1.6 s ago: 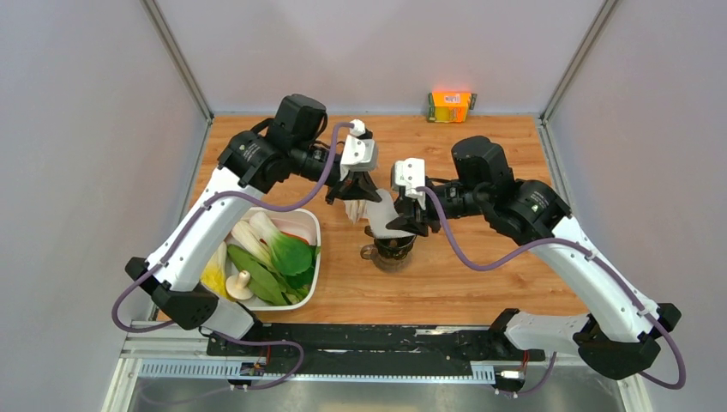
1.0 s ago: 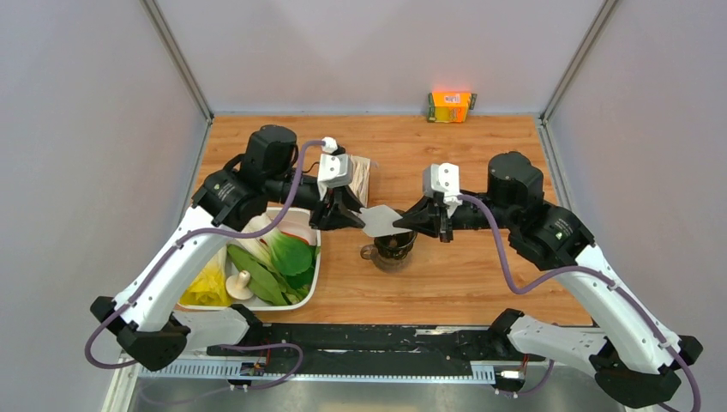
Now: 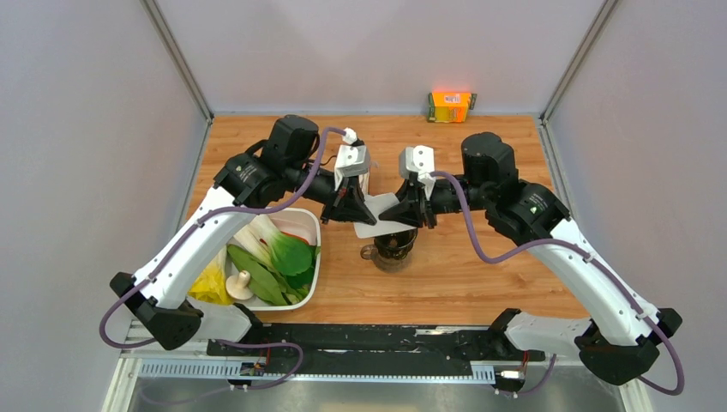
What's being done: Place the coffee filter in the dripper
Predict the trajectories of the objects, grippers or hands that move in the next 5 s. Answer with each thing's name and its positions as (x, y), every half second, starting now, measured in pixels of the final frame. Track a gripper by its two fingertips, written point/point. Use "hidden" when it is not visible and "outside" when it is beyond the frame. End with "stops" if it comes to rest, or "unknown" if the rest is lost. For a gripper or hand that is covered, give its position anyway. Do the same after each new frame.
white paper coffee filter: (383, 216) (380, 221) (377, 223) (376, 224) (375, 224) (374, 226) (374, 228) (374, 229) (374, 227) (375, 224) (377, 220)
robot's left gripper: (376, 222)/(376, 222) (348, 187)/(348, 205) (361, 193)/(359, 206) (365, 211)/(364, 213) (366, 211)/(366, 211) (370, 215)/(370, 215) (367, 220)/(367, 220) (367, 214)/(366, 220) (367, 213)/(367, 219) (365, 218)/(365, 225) (364, 223)/(365, 230)
robot's right gripper: (379, 216)/(379, 211) (380, 221)/(380, 221) (377, 225)/(377, 225) (377, 225)/(377, 225) (376, 227)/(376, 227) (376, 233)/(376, 233) (375, 231)/(375, 231) (374, 230)/(374, 230) (374, 229)/(374, 229) (376, 223)/(376, 223) (379, 223)/(379, 223)

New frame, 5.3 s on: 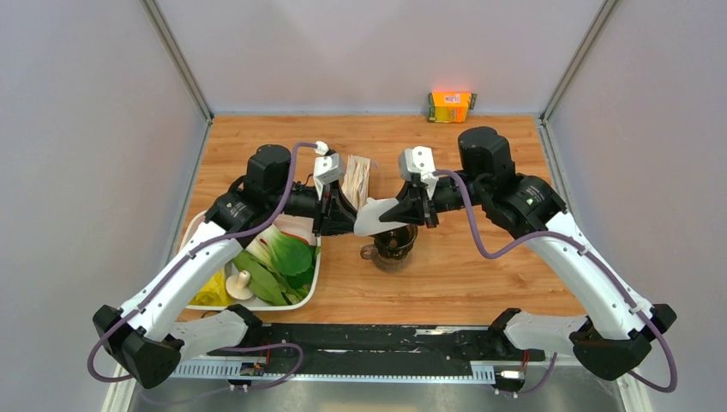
robot's left gripper: (365, 223)/(365, 228) (366, 216)/(366, 222) (372, 203)/(372, 210) (382, 197)/(383, 202) (388, 192)/(388, 197) (384, 198)/(384, 203) (370, 212)/(370, 217) (365, 220)/(365, 220) (362, 219)/(362, 219) (361, 212)/(362, 215) (366, 208)/(368, 217)

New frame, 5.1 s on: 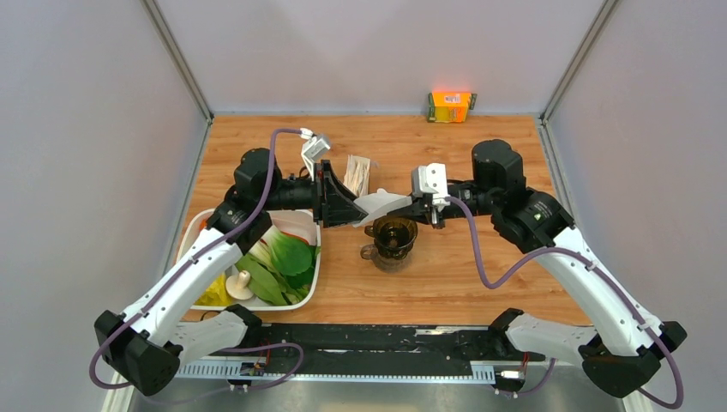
white paper coffee filter: (381, 206) (378, 205) (378, 204) (371, 204) (361, 167) (360, 149) (363, 151) (366, 170) (363, 173) (360, 172) (358, 181)
robot's left gripper: (367, 206)/(369, 215) (371, 207)/(371, 210) (370, 207)/(370, 208) (366, 203)/(366, 203) (352, 170)/(352, 170) (339, 128)/(339, 128) (338, 137)/(338, 137) (356, 161)/(356, 161) (357, 166)/(357, 166) (359, 168)/(362, 173) (371, 175)/(372, 181)
robot's right gripper: (387, 213)/(387, 213) (387, 211)/(387, 211) (387, 209)/(387, 209) (389, 217)/(390, 198) (392, 201)/(406, 161) (392, 138)/(418, 104) (413, 171)/(428, 139) (397, 179)/(401, 162) (392, 169)/(392, 167) (390, 174)/(390, 174) (388, 177)/(388, 177)

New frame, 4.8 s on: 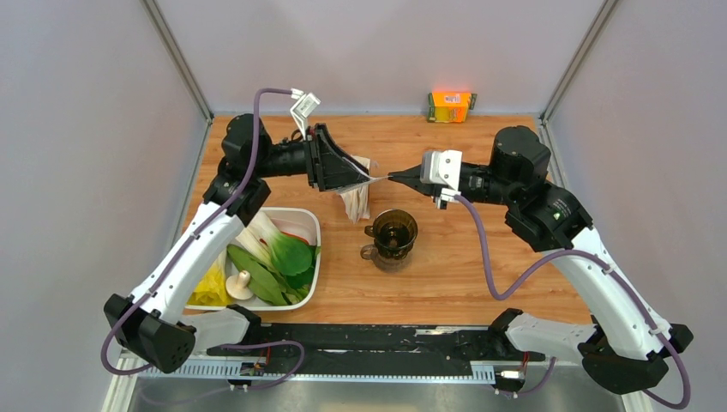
white paper coffee filter: (359, 179) (357, 183) (357, 181) (357, 183) (357, 186) (355, 194) (353, 195) stops
robot's left gripper: (368, 171)/(369, 177) (372, 178)/(372, 179) (354, 172)/(358, 181) (330, 172)/(336, 185) (335, 183)/(335, 183) (359, 198)/(359, 198) (369, 200)/(369, 200) (373, 203)/(373, 203) (375, 202)/(375, 202) (377, 204)/(377, 204) (376, 207)/(376, 210)
robot's right gripper: (388, 176)/(388, 176) (386, 181)/(386, 181) (387, 184)/(387, 184) (388, 186)/(388, 186) (386, 190)/(386, 190) (378, 197)/(378, 197) (377, 200)/(377, 200) (375, 199)/(375, 199) (375, 201)/(375, 201) stops

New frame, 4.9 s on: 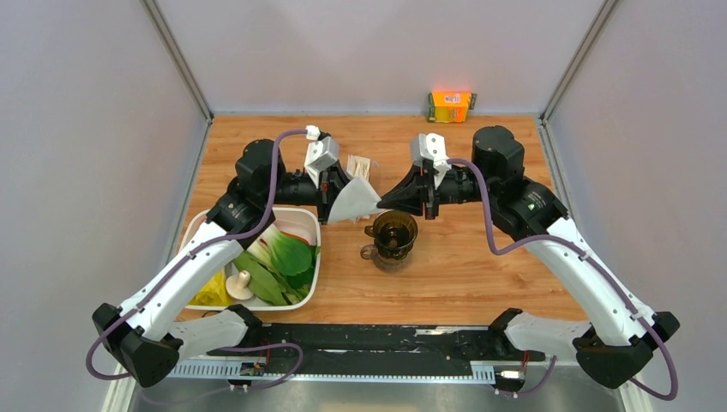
white paper coffee filter: (354, 201) (357, 196) (360, 195) (361, 197) (357, 177) (358, 136) (370, 131) (376, 129) (377, 130) stops
robot's left gripper: (377, 208)/(377, 208) (350, 184)/(352, 193) (323, 168)/(332, 184) (341, 184)/(345, 192) (353, 191)/(353, 191) (339, 125)/(339, 125) (349, 116)/(349, 116) (354, 118)/(354, 118) (354, 116)/(354, 116) (361, 121)/(361, 121) (366, 124)/(366, 124)
robot's right gripper: (377, 204)/(377, 204) (383, 200)/(383, 200) (390, 197)/(390, 197) (390, 199)/(390, 199) (386, 203)/(387, 186) (405, 157)/(430, 119) (387, 131)/(419, 97) (385, 123)/(419, 94) (384, 131)/(414, 103) (387, 128)/(411, 106) (391, 125)/(411, 109)

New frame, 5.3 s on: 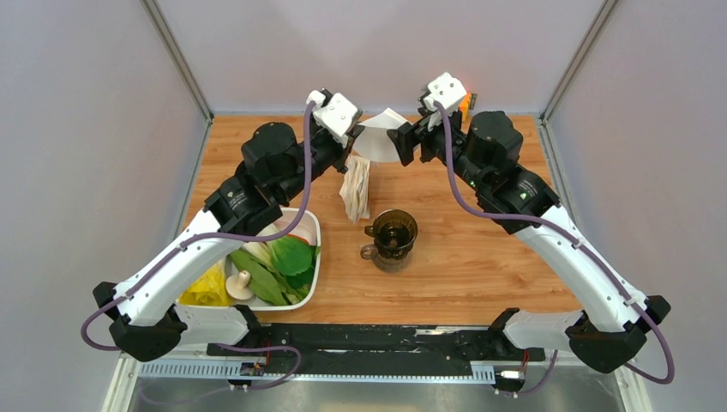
white paper coffee filter: (381, 135) (384, 134) (386, 135) (390, 139) (391, 168) (392, 199) (393, 227) stops
robot's left gripper: (364, 125)/(364, 125) (363, 127)/(363, 127) (368, 130)/(368, 130) (373, 133)/(373, 133) (343, 144)/(358, 178) (346, 183)/(348, 216) (369, 191)/(368, 219) (374, 205)/(372, 218) (369, 210)/(369, 210) (370, 207)/(370, 207) (375, 207)/(375, 207)
robot's right gripper: (390, 130)/(419, 109) (396, 130)/(417, 114) (399, 127)/(409, 119) (402, 124)/(402, 124) (414, 143)/(414, 143) (402, 196)/(402, 196) (391, 207)/(391, 207) (389, 209)/(389, 209) (392, 215)/(391, 201) (393, 214)/(393, 177) (383, 204)/(383, 189)

